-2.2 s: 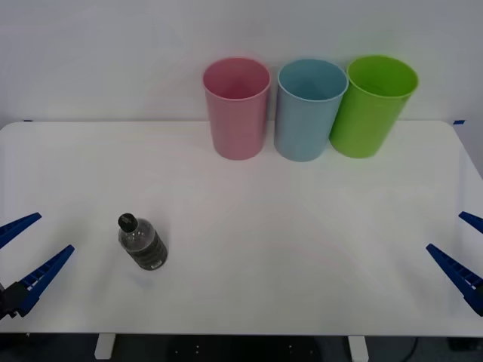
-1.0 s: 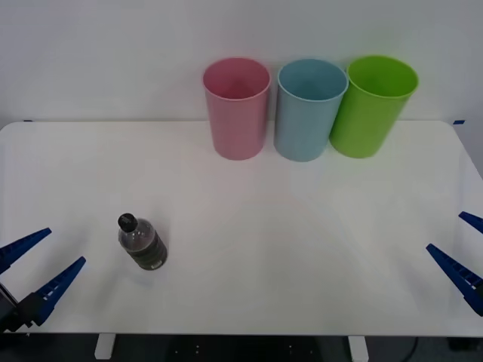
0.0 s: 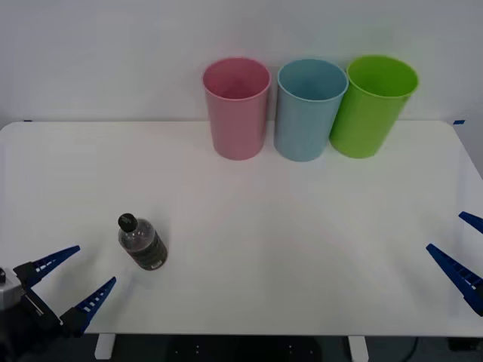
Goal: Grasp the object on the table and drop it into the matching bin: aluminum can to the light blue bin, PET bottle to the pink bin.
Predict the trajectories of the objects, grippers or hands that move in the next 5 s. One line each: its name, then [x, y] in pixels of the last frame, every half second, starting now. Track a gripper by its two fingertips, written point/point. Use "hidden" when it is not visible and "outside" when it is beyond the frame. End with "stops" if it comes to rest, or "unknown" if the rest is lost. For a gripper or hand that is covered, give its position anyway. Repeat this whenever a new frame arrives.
PET bottle with black cap: [143, 242] [143, 242] [143, 242] [143, 242] [143, 242] [142, 242] [132, 238] [109, 221] [88, 187] [100, 127] [137, 84]
left gripper: [78, 247]/[115, 278] [95, 242]/[131, 269] [111, 235]/[147, 259] [124, 227]/[161, 250] [131, 227]/[161, 245] [134, 230]/[158, 242] [128, 226]/[149, 237] [106, 209]/[128, 219] [86, 173]/[109, 181] [100, 117]/[121, 123] [137, 76]/[158, 81]

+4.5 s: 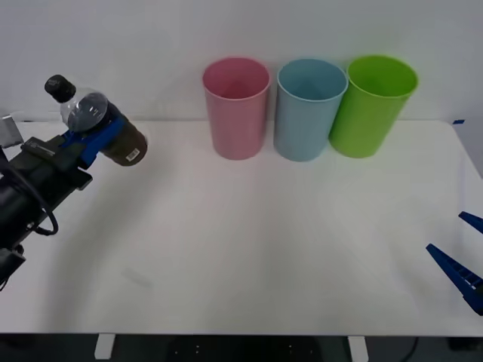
PET bottle with black cap: [100, 123] [139, 81] [177, 43] [211, 32] [231, 23] [235, 26] [235, 110] hidden hidden hidden hidden
left gripper: [101, 113]/[122, 119] [139, 74]/[160, 78] [177, 38]/[197, 41] [210, 26]/[230, 29] [231, 18]/[251, 21] [234, 15]/[255, 18] [219, 14]/[261, 17] [197, 27]/[239, 29] [168, 44]/[207, 48] [132, 70]/[168, 78] [93, 102]/[128, 119]

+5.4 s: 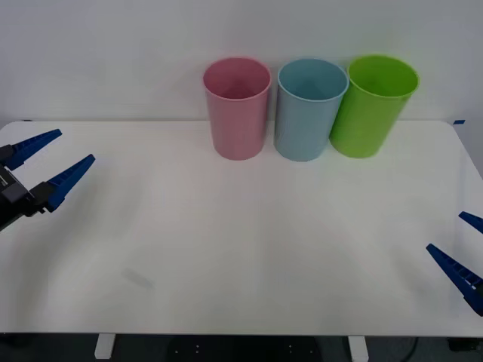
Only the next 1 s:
left gripper: [60, 131]/[94, 156] [34, 171]/[65, 204] [16, 200]/[48, 236]

